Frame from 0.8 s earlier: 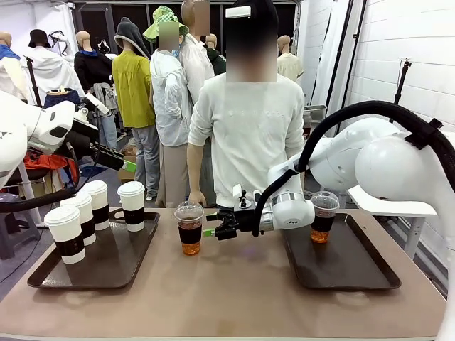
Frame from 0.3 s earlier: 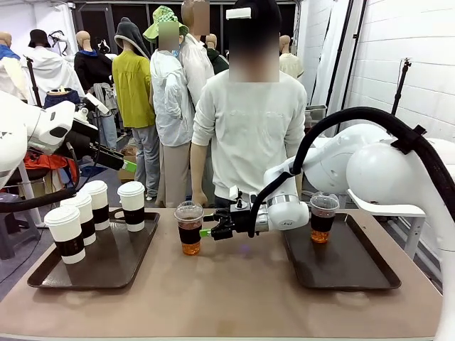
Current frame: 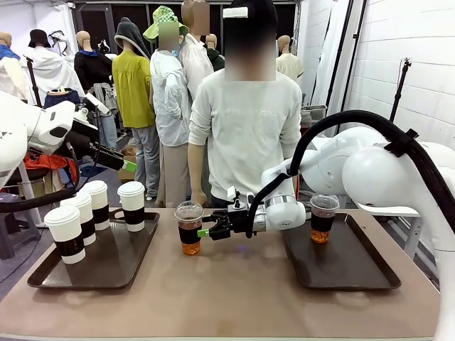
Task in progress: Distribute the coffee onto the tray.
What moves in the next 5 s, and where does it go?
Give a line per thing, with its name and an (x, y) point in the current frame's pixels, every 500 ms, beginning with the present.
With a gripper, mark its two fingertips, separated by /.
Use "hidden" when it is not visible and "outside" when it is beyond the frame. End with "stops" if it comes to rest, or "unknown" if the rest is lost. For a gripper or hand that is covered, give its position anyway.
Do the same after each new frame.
clear plastic cup of coffee with black sleeve: (190, 228) (190, 228) (190, 228) (187, 227) (186, 227) (191, 220) (206, 222) (228, 221) (250, 219) (267, 219) (267, 223)
robot's right gripper: (202, 220)/(199, 232) (196, 224)/(195, 235) (190, 226)/(189, 237) (184, 227)/(183, 239) (182, 229)/(181, 237) (183, 222)/(183, 230) (196, 225)/(197, 232) (220, 230)/(219, 239) (244, 226)/(241, 233) (260, 220)/(255, 227) (260, 224)/(256, 232)

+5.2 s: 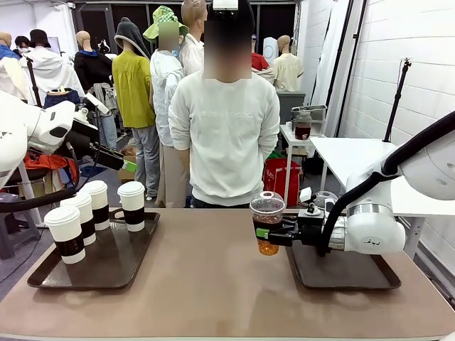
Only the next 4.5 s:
clear plastic cup of coffee with black sleeve: (267, 222) (274, 228) (289, 225) (305, 223) (314, 229) (314, 236) (314, 239) stops
robot's right gripper: (260, 224)/(256, 232) (264, 230)/(262, 238) (282, 224)/(282, 232) (294, 226)/(294, 234) (304, 229)/(305, 237) (303, 237)/(304, 246) (303, 242)/(305, 250) (305, 241)/(308, 252) (313, 244)/(315, 255) (323, 246)/(324, 257)

